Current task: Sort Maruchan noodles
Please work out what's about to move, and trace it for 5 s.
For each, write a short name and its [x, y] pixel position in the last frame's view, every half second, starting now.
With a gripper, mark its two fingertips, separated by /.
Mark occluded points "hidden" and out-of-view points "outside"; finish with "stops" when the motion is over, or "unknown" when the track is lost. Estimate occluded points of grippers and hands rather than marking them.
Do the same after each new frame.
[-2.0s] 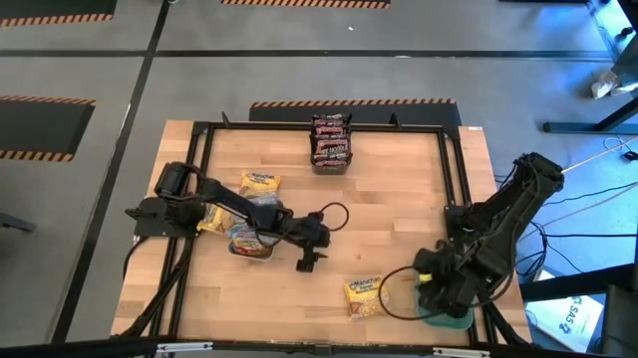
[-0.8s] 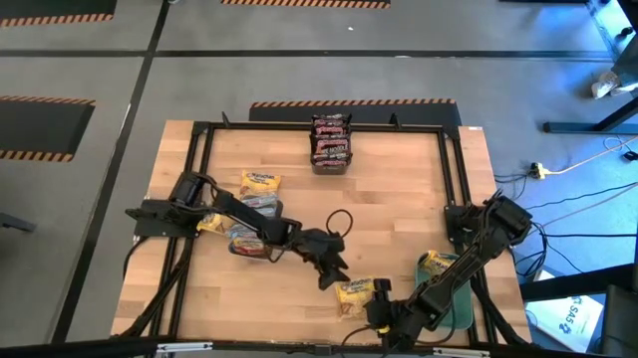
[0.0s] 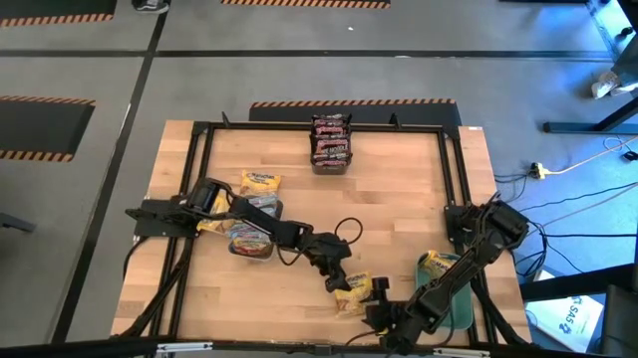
yellow Maruchan noodle packet: [354, 294] [352, 297] [352, 297] [350, 297] [350, 296] [344, 286] [346, 281] stops
robot's left gripper: [346, 283]/[350, 293] [342, 292]/[344, 301] [345, 285]/[349, 295] [340, 281]/[343, 292] [334, 293]/[333, 309] [330, 261]/[333, 279] [326, 271]/[327, 290] [332, 280]/[334, 299] stops
robot's right gripper: [361, 315]/[360, 298] [361, 315]/[360, 298] [357, 307]/[357, 290] [362, 303]/[363, 286] [371, 296]/[377, 280] [361, 306]/[366, 291] [373, 275]/[378, 259] [353, 262]/[358, 253] [354, 264]/[359, 256] [350, 276]/[354, 269] [342, 281]/[346, 274]

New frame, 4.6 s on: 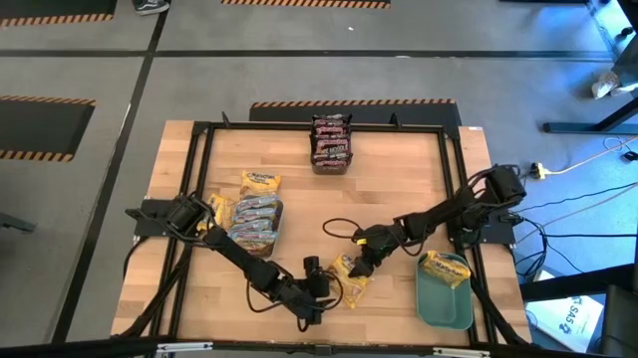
yellow Maruchan noodle packet: [349, 280] [346, 277] [351, 275] [387, 280] [435, 282] [446, 276] stops
robot's left gripper: [331, 279]/[332, 298] [331, 276]/[333, 294] [328, 288]/[327, 308] [327, 291]/[324, 311] stops
robot's right gripper: [349, 277]/[354, 271] [342, 280]/[346, 273] [344, 278]/[346, 275] [386, 292]/[387, 285] [434, 293]/[435, 286] [437, 287]/[439, 279] [435, 285]/[438, 277] [443, 292]/[448, 279] [419, 288]/[424, 275] [424, 313]/[429, 300] [427, 307]/[436, 297]

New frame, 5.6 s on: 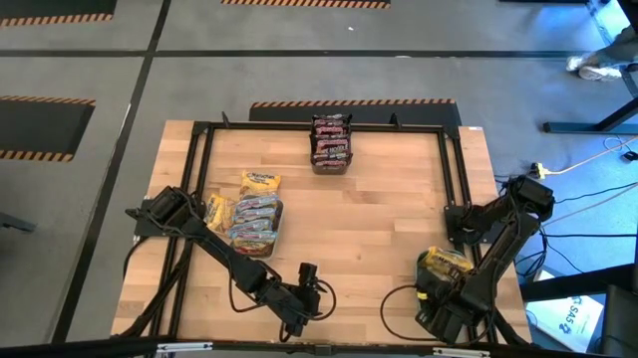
yellow Maruchan noodle packet: [444, 273] [443, 273] [442, 273] [442, 274] [442, 274] [442, 274] [439, 273] [422, 278] [384, 289] [351, 302] [337, 306]
robot's right gripper: [431, 300]/[433, 299] [434, 292]/[434, 292] [428, 299]/[435, 292] [425, 303]/[445, 286] [422, 304]/[438, 293] [428, 299]/[437, 292] [430, 294]/[430, 294] [423, 293]/[423, 293] [382, 299]/[382, 299] [351, 306]/[351, 306] [334, 306]/[334, 306]

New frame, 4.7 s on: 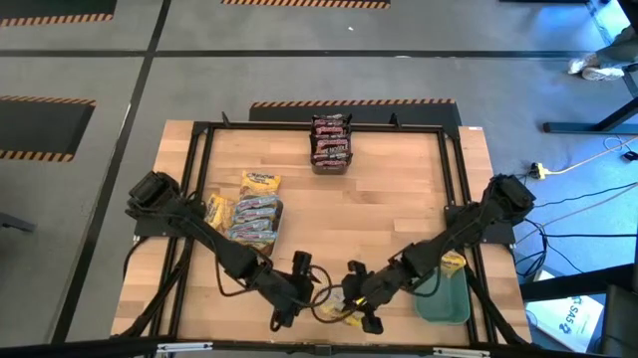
yellow Maruchan noodle packet: [342, 306] [334, 305] [329, 301] [332, 290] [331, 286] [330, 281] [330, 281] [345, 277] [415, 277] [434, 274] [442, 271]
robot's left gripper: [320, 283]/[314, 304] [325, 296]/[316, 316] [322, 297]/[318, 307] [321, 283]/[320, 292] [320, 270]/[320, 279] [326, 274]/[326, 283] [326, 273]/[326, 283] [312, 272]/[310, 285] [314, 277]/[311, 290] [317, 280]/[314, 293] [320, 282]/[317, 295]
robot's right gripper: [342, 309]/[342, 309] [327, 303]/[327, 303] [324, 302]/[323, 297] [342, 289]/[342, 268] [332, 285]/[332, 262] [321, 286]/[323, 264] [322, 278]/[323, 271] [340, 281]/[340, 274] [423, 287]/[423, 281] [439, 283]/[441, 277] [439, 282]/[442, 269]

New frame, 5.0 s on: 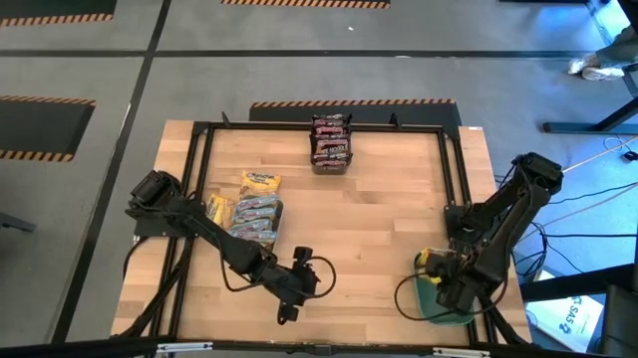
grey bin of light blue noodle packets: [255, 228] [255, 228] [255, 228] [255, 228] [255, 228] [255, 228] [255, 228] [254, 238] [249, 258] [246, 270] [246, 270]
robot's left gripper: [320, 282]/[317, 295] [326, 277]/[324, 290] [325, 276]/[324, 289] [276, 241]/[277, 254] [250, 188]/[255, 199] [254, 196]/[256, 208] [263, 171]/[267, 181] [270, 195]/[272, 205] [269, 230]/[270, 240] [270, 194]/[273, 205] [255, 177]/[261, 184]
robot's right gripper: [439, 282]/[442, 269] [440, 265]/[447, 249] [438, 258]/[446, 242] [371, 260]/[378, 244] [335, 243]/[340, 228] [335, 230]/[340, 216] [332, 228]/[337, 213] [332, 231]/[337, 217] stops

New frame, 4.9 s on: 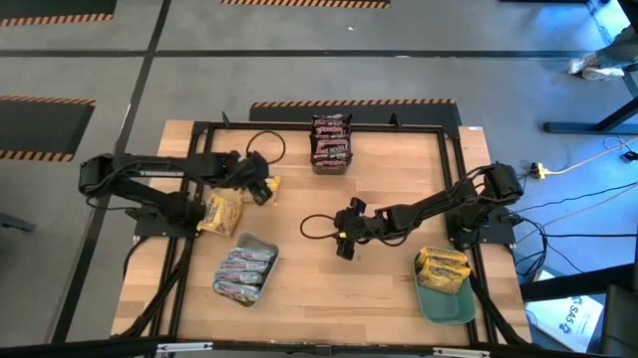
yellow Maruchan noodle packet: [259, 188] [280, 202] [303, 217] [323, 239] [327, 247] [327, 245] [329, 245] [331, 245] [332, 244] [340, 246] [352, 251]
robot's left gripper: [257, 175]/[263, 183] [265, 189]/[271, 197] [299, 214]/[301, 223] [326, 236]/[326, 247] [316, 239]/[316, 250] [314, 242]/[314, 253] [313, 243]/[313, 253] [314, 244]/[314, 254] [318, 244]/[318, 255] [317, 244]/[317, 255] [312, 245]/[311, 256]
robot's right gripper: [330, 234]/[334, 220] [329, 236]/[334, 222] [342, 235]/[347, 220] [351, 235]/[357, 222] [349, 235]/[354, 227] [342, 237]/[349, 231] [333, 243]/[340, 237] [330, 244]/[336, 239] [325, 246]/[330, 240] [327, 242]/[329, 239] [347, 255]/[348, 250]

